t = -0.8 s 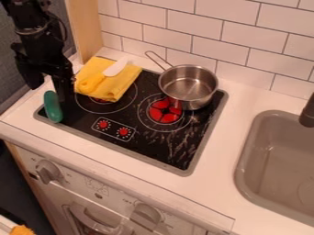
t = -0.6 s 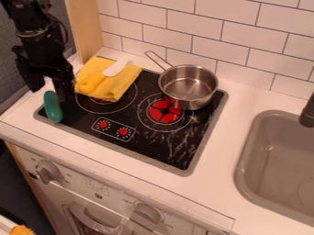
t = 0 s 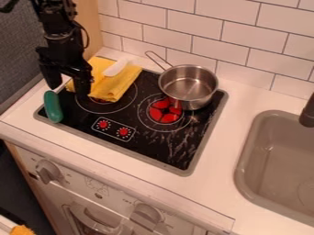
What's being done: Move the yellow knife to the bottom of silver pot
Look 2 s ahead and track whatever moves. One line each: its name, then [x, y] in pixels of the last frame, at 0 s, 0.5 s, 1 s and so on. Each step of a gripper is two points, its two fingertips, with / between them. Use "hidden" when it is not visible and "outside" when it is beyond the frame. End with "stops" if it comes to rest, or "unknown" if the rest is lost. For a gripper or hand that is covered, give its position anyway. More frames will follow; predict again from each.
yellow-handled toy knife: [102, 76] [102, 76] [100, 76] [98, 77] [115, 112]
black robot gripper: [54, 88]/[83, 96] [68, 87]/[94, 96] [77, 87]/[96, 94] [72, 90]/[90, 96] [84, 126]/[103, 135]

